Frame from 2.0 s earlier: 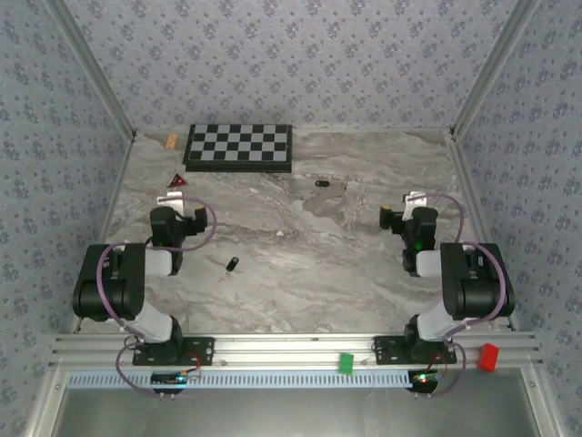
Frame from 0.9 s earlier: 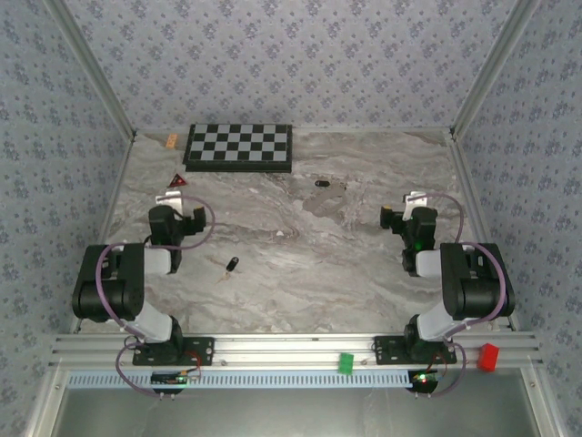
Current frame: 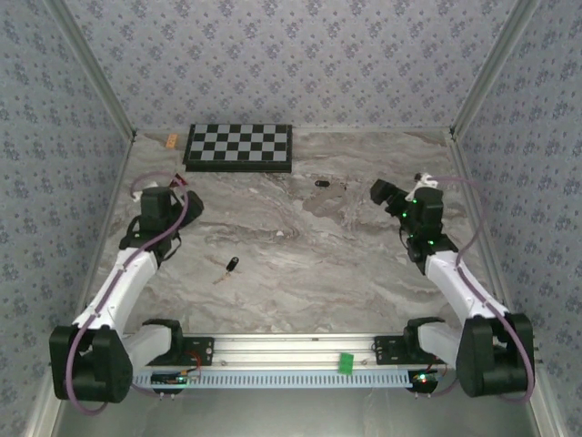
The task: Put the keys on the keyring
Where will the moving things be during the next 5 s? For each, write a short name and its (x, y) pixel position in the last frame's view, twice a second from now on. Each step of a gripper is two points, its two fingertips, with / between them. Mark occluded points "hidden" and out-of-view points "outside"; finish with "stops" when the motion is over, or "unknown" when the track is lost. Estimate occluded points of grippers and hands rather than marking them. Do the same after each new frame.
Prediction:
metal keyring plate: (325, 200) (325, 200) (324, 202) (319, 235) (320, 242) (320, 249) (320, 251) stops
key with black tag: (324, 184) (324, 184) (324, 184) (315, 213) (316, 221) (318, 229) hidden hidden hidden hidden hidden
robot's left gripper: (164, 219)/(190, 200) (190, 233)/(219, 222) (192, 234)/(221, 225) (194, 236)/(223, 227) (214, 237)/(243, 232) (260, 231)/(280, 234) (298, 229)/(310, 232) (317, 237)/(326, 240) (318, 238)/(326, 241) (314, 238)/(320, 241) (310, 236)/(314, 238)
robot's right gripper: (380, 183)/(405, 195) (327, 188)/(335, 189) (317, 197)/(325, 199) (308, 232)/(316, 232) (321, 235)/(333, 234) (350, 230)/(363, 230) (361, 225)/(374, 228) stops

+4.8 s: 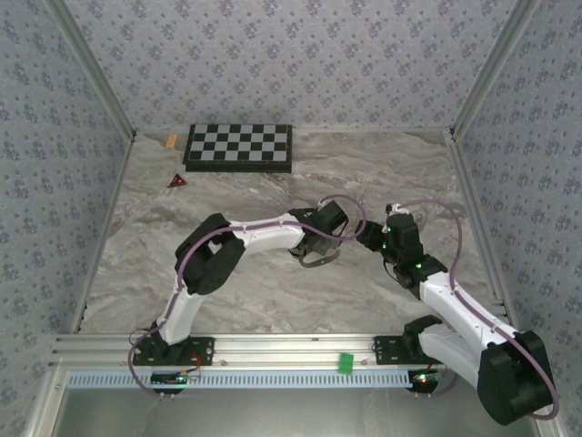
metal keyring plate: (316, 251) (315, 251) (313, 250) (312, 249) (312, 249) (312, 249) (307, 241) (298, 227) (290, 216) stops
robot's left gripper: (312, 237)/(316, 239) (307, 235)/(315, 239) (306, 234)/(314, 238) (297, 229)/(304, 233) (298, 233)/(306, 237) (291, 241)/(298, 244) (294, 240)/(295, 241) (290, 218)/(290, 218) (284, 197)/(285, 198) (281, 198)/(282, 198) (288, 204)/(288, 205)
robot's right gripper: (362, 225)/(376, 229) (361, 225)/(374, 229) (360, 224)/(374, 228) (360, 225)/(374, 229) (360, 224)/(374, 229) (360, 225)/(373, 229) (360, 225)/(374, 229) (356, 222)/(371, 226) (333, 222)/(351, 219) (320, 202)/(333, 197) (299, 218)/(307, 213)

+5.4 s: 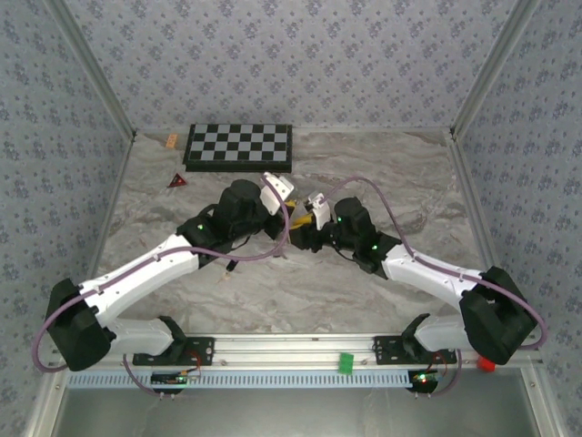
key with black tag: (279, 252) (281, 245) (299, 241) (304, 247) (306, 253) (308, 255) (306, 254) (306, 255) (306, 256) (301, 259) (296, 261)
robot's right gripper: (287, 230)/(294, 224) (292, 229)/(300, 223) (304, 219)/(312, 213) (309, 216)/(316, 211) (304, 219)/(309, 215) (301, 214)/(304, 210) (298, 221)/(302, 216) (300, 215)/(302, 211) (297, 209)/(299, 205) (296, 210)/(296, 210) (302, 206)/(302, 206)

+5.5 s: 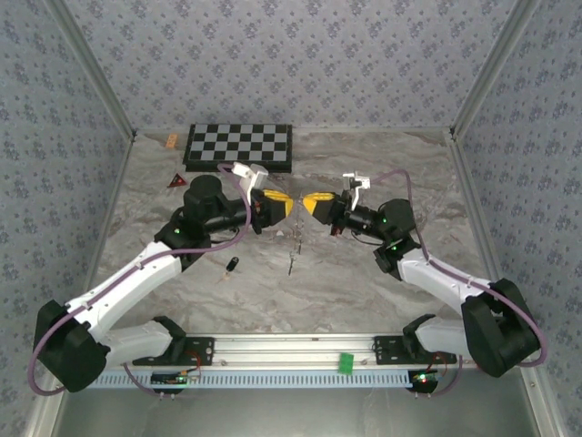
key with black tag: (291, 264) (298, 252) (299, 253) (301, 246) (299, 246) (297, 249) (299, 250) (291, 248) (283, 246) (288, 246) (294, 250)
robot's left gripper: (288, 198)/(292, 202) (290, 194)/(293, 198) (293, 192)/(296, 195) (293, 199)/(296, 201) (300, 213)/(304, 217) (297, 213)/(302, 217) (299, 214)/(301, 215) (300, 215)/(300, 215) (302, 212)/(303, 212) (299, 214)/(304, 216) (297, 218)/(302, 220)

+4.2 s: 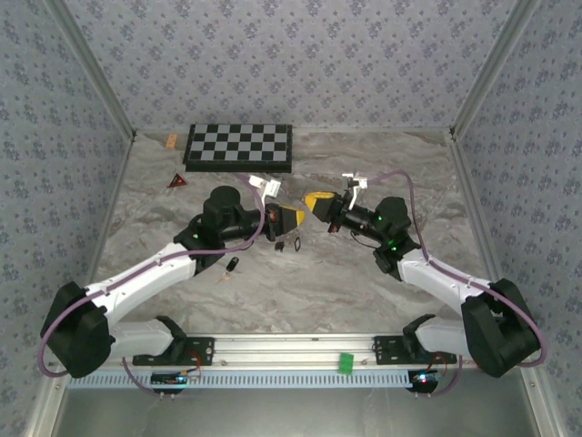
metal keyring plate: (289, 208) (292, 210) (292, 212) (292, 214) (296, 223) (296, 240) (295, 246) stops
key with black tag: (280, 245) (294, 247) (295, 252) (295, 257) (293, 264) (273, 263) (262, 254) stops
robot's left gripper: (303, 213)/(304, 214) (297, 215)/(303, 218) (299, 220)/(301, 221) (300, 221)/(300, 222) (287, 218)/(297, 222) (280, 221)/(291, 225) (264, 223)/(277, 225) (252, 225)/(266, 227) (236, 222)/(258, 224) stops
robot's right gripper: (308, 197)/(308, 197) (308, 196)/(308, 196) (308, 196)/(308, 196) (308, 196)/(308, 196) (311, 205)/(311, 205) (302, 220)/(303, 220) (296, 228)/(303, 230) (280, 219)/(290, 219) (285, 225)/(293, 224) (290, 230)/(295, 229) (297, 229)/(297, 229)

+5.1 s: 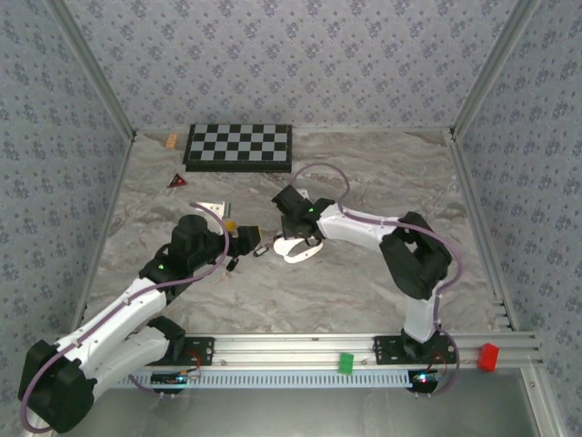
metal keyring plate: (298, 248) (291, 225) (314, 198) (296, 202) (291, 207) (291, 207) (293, 204) (291, 203) (290, 208) (291, 210) (284, 209)
key with black tag: (261, 250) (270, 249) (316, 242) (311, 245) (308, 247) (310, 244) (309, 239) (288, 244) (287, 249) (287, 255) (297, 252)
robot's left gripper: (235, 225)/(257, 227) (242, 205)/(262, 209) (269, 198)/(278, 203) (285, 198)/(291, 203) (287, 198)/(289, 200) (287, 197)/(287, 197) (287, 195)/(287, 196) (286, 196)/(287, 197) (287, 197)/(289, 199) (285, 202)/(286, 203) (284, 210)/(284, 211)
robot's right gripper: (298, 226)/(298, 226) (297, 205)/(297, 205) (308, 188)/(308, 188) (294, 192)/(294, 192) (291, 194)/(291, 194) (291, 195)/(292, 192) (296, 195)/(297, 194) (293, 197)/(293, 197) (291, 199)/(291, 199) (299, 199)/(302, 194) (306, 212)/(310, 207)

